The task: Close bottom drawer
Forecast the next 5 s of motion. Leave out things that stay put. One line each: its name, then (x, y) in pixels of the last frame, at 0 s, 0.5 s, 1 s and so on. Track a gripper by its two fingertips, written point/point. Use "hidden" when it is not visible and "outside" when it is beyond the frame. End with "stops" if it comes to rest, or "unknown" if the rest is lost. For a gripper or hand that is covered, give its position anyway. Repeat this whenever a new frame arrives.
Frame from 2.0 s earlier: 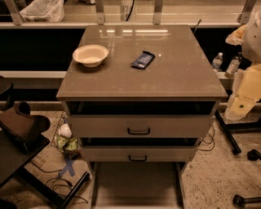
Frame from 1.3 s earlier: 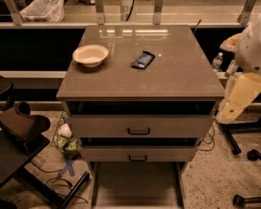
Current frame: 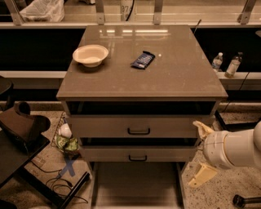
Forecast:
white robot gripper with yellow fingers: (194, 122)/(190, 185) (197, 139)/(190, 197) (199, 156)/(189, 207) (201, 173)/(190, 207) (198, 181)/(189, 207) (198, 187)/(188, 207) (203, 198)/(193, 207) (204, 205)/(195, 207) outside outside outside

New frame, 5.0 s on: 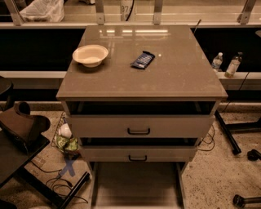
grey drawer with black handle: (137, 188) (137, 188) (137, 188) (137, 178) (137, 178) (137, 170) (137, 165) (137, 156) (137, 153) (137, 152) (137, 150)
black chair base with casters: (252, 179) (252, 179) (252, 179) (252, 179) (252, 179) (252, 179) (252, 179) (252, 179) (252, 179) (252, 179) (252, 171)
white robot gripper with yellow fingers: outside outside outside outside outside (154, 207)/(153, 207) (148, 201)/(148, 205) (149, 195)/(149, 199) (147, 189)/(147, 192) (146, 183)/(146, 186) (145, 178)/(145, 181)

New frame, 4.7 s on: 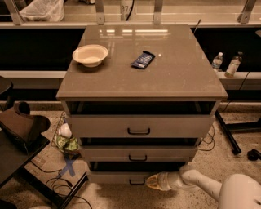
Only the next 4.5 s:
black chair base with casters: (252, 179) (253, 168) (252, 165) (251, 166) stops
white robot gripper with yellow fingers: (146, 181)/(146, 185) (145, 176)/(145, 179) (145, 174)/(145, 177) (148, 174)/(148, 177) (156, 174)/(156, 177) (176, 173)/(177, 177) (197, 171)/(197, 176) (210, 171)/(211, 176) (223, 170)/(224, 175) (243, 169)/(243, 173)

